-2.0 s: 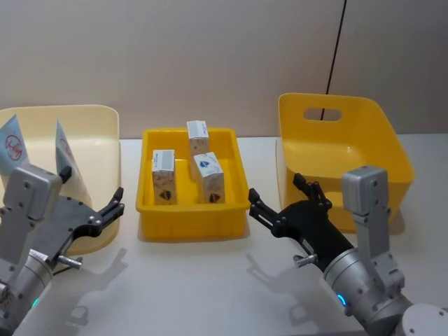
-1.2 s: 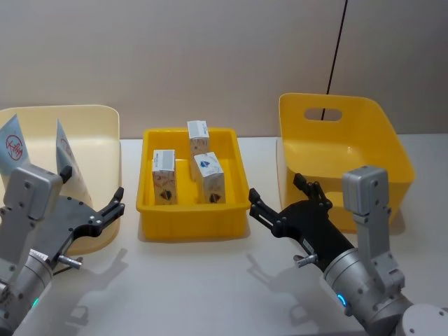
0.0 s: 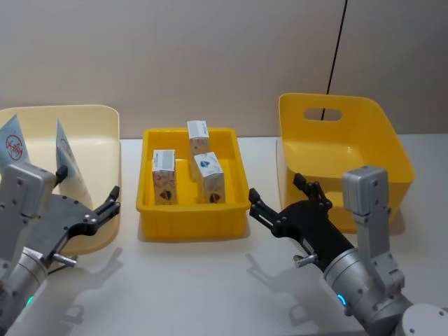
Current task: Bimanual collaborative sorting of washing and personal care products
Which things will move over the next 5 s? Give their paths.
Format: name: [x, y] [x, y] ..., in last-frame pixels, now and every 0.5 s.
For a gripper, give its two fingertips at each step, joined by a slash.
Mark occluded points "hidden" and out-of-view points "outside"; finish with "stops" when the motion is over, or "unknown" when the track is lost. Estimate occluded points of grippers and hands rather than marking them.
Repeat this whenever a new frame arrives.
blue and white cleanser tube: [71, 169] [70, 169] [69, 169] [68, 169] [67, 165] [70, 165] [75, 165] [68, 151] [59, 133] [56, 102] [81, 93]
left gripper: [64, 169]/[116, 189] [52, 170]/[103, 184] [40, 171]/[90, 179] [44, 165]/[93, 171] [48, 160]/[98, 164] [49, 158]/[96, 161] [62, 159]/[88, 158] [57, 143]/[79, 141] [48, 122]/[70, 120] [43, 92]/[65, 90] [71, 83]/[92, 83]

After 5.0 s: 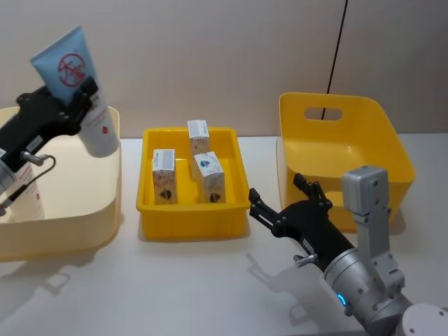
blue and white cleanser tube: [81, 93] [125, 109] [170, 135] [185, 144] [188, 147] [188, 148] [189, 149] [190, 149] [190, 149] [192, 149] [193, 151]
left gripper: [71, 83]/[92, 83] [119, 97]/[137, 101] [166, 123]/[183, 127] [180, 132]/[198, 137] [184, 134]/[201, 140] [184, 135]/[202, 141] [185, 136]/[203, 142] [185, 136]/[203, 142] [185, 136]/[203, 142] [185, 135]/[204, 143] [183, 130]/[209, 147]
right gripper: [253, 192]/[298, 177] [253, 192]/[298, 177] [253, 192]/[298, 177] [249, 197]/[292, 178] [235, 197]/[276, 174] [217, 196]/[256, 169] [200, 194]/[237, 165] [185, 197]/[220, 169] [171, 200]/[203, 176] [159, 203]/[189, 181] [159, 203]/[189, 181]

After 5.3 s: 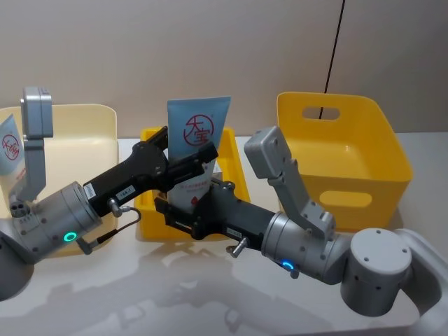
blue and white cleanser tube: [195, 152] [230, 144] [282, 126] [332, 97] [355, 89] [356, 95] [357, 130] [350, 160] [336, 176] [330, 182] [330, 182]
left gripper: [183, 127]/[211, 150] [190, 127]/[214, 150] [190, 127]/[214, 150] [190, 127]/[214, 150] [190, 127]/[214, 150] [189, 127]/[214, 150] [189, 127]/[214, 150] [188, 127]/[213, 150] [187, 127]/[212, 150] [186, 127]/[211, 150] [178, 136]/[207, 159]
right gripper: [159, 203]/[189, 181] [193, 190]/[223, 171] [243, 165]/[277, 151] [291, 131]/[327, 120] [317, 121]/[352, 111] [322, 128]/[356, 119] [319, 134]/[360, 124] [315, 134]/[362, 123] [313, 131]/[360, 120] [306, 118]/[354, 105] [293, 123]/[341, 109]

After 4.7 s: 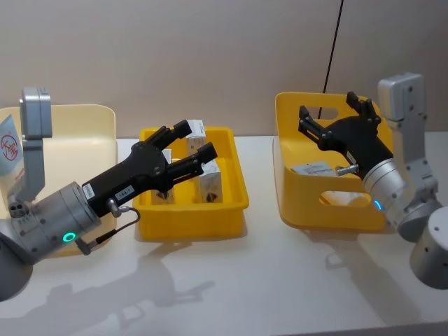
left gripper: [186, 127]/[211, 150] [173, 142]/[204, 165] [150, 156]/[187, 179] [122, 163]/[164, 185] [93, 169]/[141, 190] [70, 170]/[122, 191] stops
right gripper: [303, 110]/[351, 97] [287, 131]/[334, 117] [258, 179]/[303, 164] [249, 190]/[294, 174] [246, 191]/[291, 174] [235, 189]/[279, 169] [219, 187]/[260, 165] [205, 185]/[245, 163] [192, 183]/[232, 162] [191, 182]/[229, 163] [199, 177]/[223, 165]

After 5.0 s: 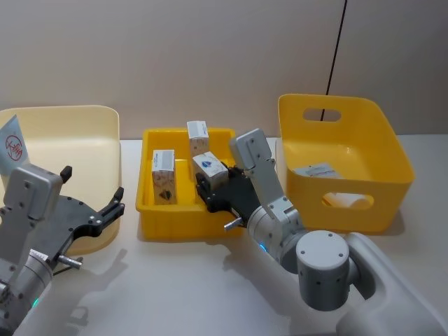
small white and beige carton with blue logo: [209, 180] [212, 171] [224, 136] [262, 92] [308, 84] [345, 102] [352, 130] [338, 149] [312, 159] [307, 160] [307, 161]
right gripper: [199, 177]/[223, 165] [203, 167]/[227, 156] [214, 133]/[240, 126] [250, 89]/[282, 87] [300, 77]/[332, 77] [335, 92]/[366, 91] [341, 118]/[370, 117] [329, 137]/[360, 135] [317, 144]/[360, 139] [312, 147]/[360, 142] [308, 137]/[357, 131]

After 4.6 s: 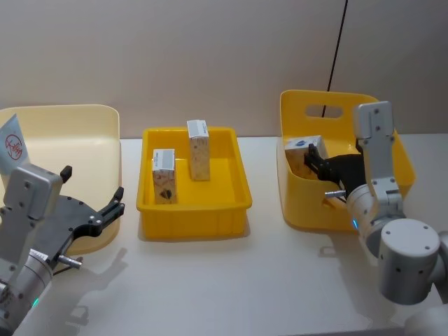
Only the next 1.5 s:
right gripper: [311, 148]/[360, 142] [308, 134]/[357, 128] [304, 121]/[353, 114] [301, 110]/[351, 102]

